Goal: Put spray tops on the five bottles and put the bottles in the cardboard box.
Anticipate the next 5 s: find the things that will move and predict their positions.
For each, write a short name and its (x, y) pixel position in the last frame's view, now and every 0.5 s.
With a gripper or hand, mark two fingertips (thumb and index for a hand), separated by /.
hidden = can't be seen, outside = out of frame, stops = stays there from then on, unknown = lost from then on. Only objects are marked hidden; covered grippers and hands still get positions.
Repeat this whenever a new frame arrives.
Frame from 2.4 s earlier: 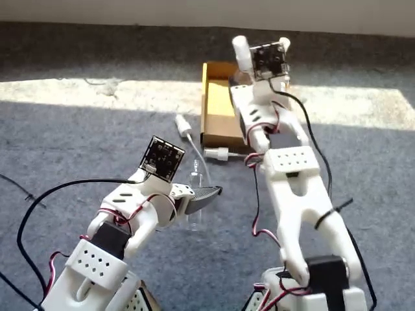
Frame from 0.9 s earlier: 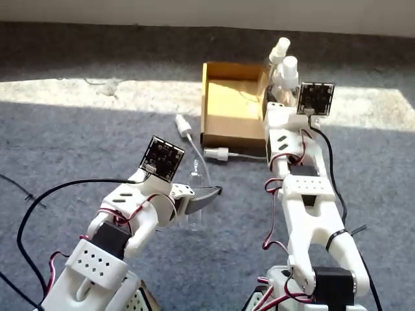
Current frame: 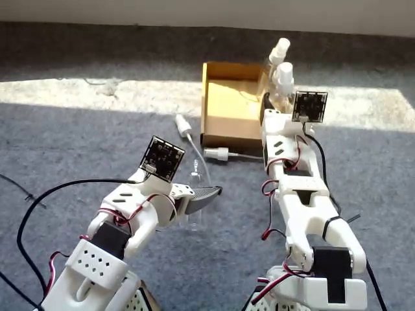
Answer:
clear bottle with spray top: (279, 97) (279, 94) (279, 92) (278, 97) (279, 98) (279, 101) (278, 109) (276, 115) stops
left gripper: (167, 159)/(221, 190) (167, 159)/(221, 190) (167, 159)/(221, 190) (167, 159)/(221, 190) (167, 159)/(221, 190) (167, 159)/(221, 190) (167, 159)/(221, 190) (166, 159)/(221, 189) (99, 160)/(158, 173) (5, 176)/(65, 164) (37, 190)/(91, 186)
right gripper: (267, 93)/(292, 95) (267, 90)/(293, 92) (268, 87)/(294, 89) (266, 93)/(292, 94) (267, 95)/(293, 97) (270, 93)/(298, 96) (272, 91)/(304, 96) (275, 86)/(313, 91) (241, 100)/(280, 97) (178, 151)/(208, 134) (203, 181)/(231, 166)

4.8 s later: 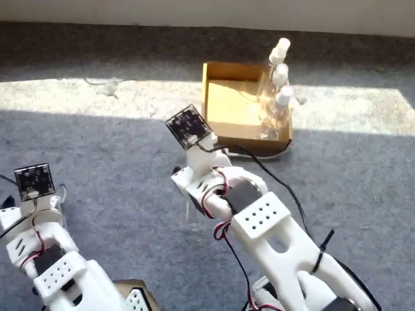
clear plastic bottle: hidden hidden hidden hidden hidden hidden hidden (23, 238) (109, 141) (102, 139) (102, 139)
left gripper: (10, 196)/(64, 185) (78, 179)/(133, 187) (80, 183)/(135, 192) stops
right gripper: (176, 169)/(203, 150) (245, 200)/(274, 190) (282, 196)/(311, 197) (298, 220)/(322, 225) stops
human hand: outside outside outside outside outside outside outside (12, 283)/(17, 262) (23, 281)/(16, 236) outside outside

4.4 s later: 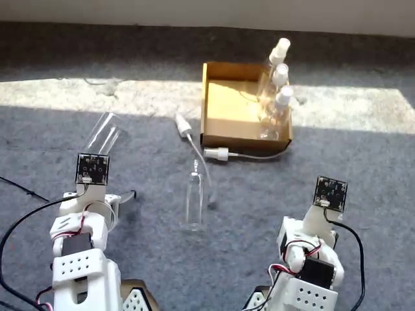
right gripper: (298, 220)/(322, 225) (298, 220)/(322, 225) (298, 220)/(322, 225) (298, 220)/(322, 225) (298, 220)/(322, 225) (298, 220)/(322, 225) (298, 220)/(322, 225) (297, 220)/(321, 224) (295, 211)/(320, 214) (289, 188)/(318, 190) (251, 170)/(283, 165)

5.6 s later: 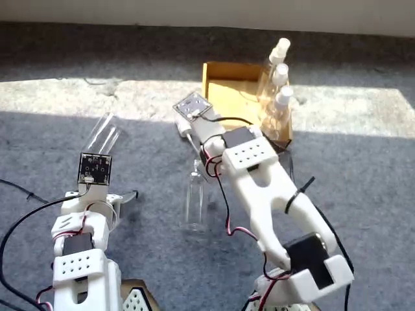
clear plastic bottle: (195, 199) (194, 199) (193, 198) (193, 198) (195, 210) (195, 213) stops
right gripper: (209, 160)/(231, 145) (207, 165)/(226, 150) (202, 161)/(222, 146) (200, 159)/(220, 145) (202, 168)/(222, 152) (194, 157)/(214, 140) (204, 164)/(220, 146) (213, 170)/(225, 151) (219, 170)/(226, 153) (210, 163)/(216, 152) (173, 153)/(181, 146)

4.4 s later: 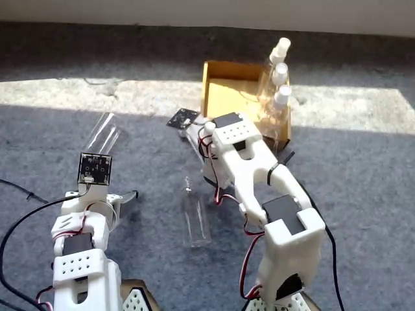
clear plastic bottle: (195, 213) (193, 214) (192, 214) (192, 214) (192, 214) (193, 216) (195, 218) (197, 220) (230, 202) (246, 193) (247, 193)
right gripper: (218, 165)/(223, 153) (181, 155)/(188, 147) (161, 154)/(173, 148) (170, 168)/(187, 160) (178, 181)/(201, 172) (183, 189)/(208, 182) (187, 193)/(212, 190) (190, 196)/(215, 196) (219, 182)/(243, 177) (233, 176)/(256, 169) (234, 178)/(258, 173)

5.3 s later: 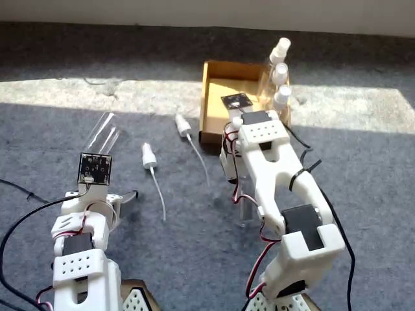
clear plastic bottle: (246, 194) (245, 194) (247, 195) hidden hidden hidden hidden hidden (198, 181) (195, 178) (195, 178)
white spray top with tube: (153, 173) (153, 173) (153, 173) (153, 173) (153, 173) (153, 173) (151, 168) (139, 143) (152, 116) (171, 100) (176, 96)
left gripper: (82, 183)/(137, 192) (82, 183)/(137, 192) (72, 176)/(130, 185) (71, 149)/(131, 153) (95, 142)/(146, 139) (127, 152)/(159, 147) (139, 150)/(150, 147) (125, 117)/(140, 116) (138, 79)/(166, 79) (155, 60)/(183, 61) (162, 59)/(188, 60)
right gripper: (234, 179)/(258, 176) (233, 181)/(258, 178) (234, 184)/(260, 178) (225, 190)/(250, 176) (214, 195)/(238, 177) (209, 198)/(232, 179) (208, 196)/(232, 178) (201, 191)/(224, 172) (177, 185)/(200, 163) (175, 181)/(198, 158) (175, 181)/(198, 158)

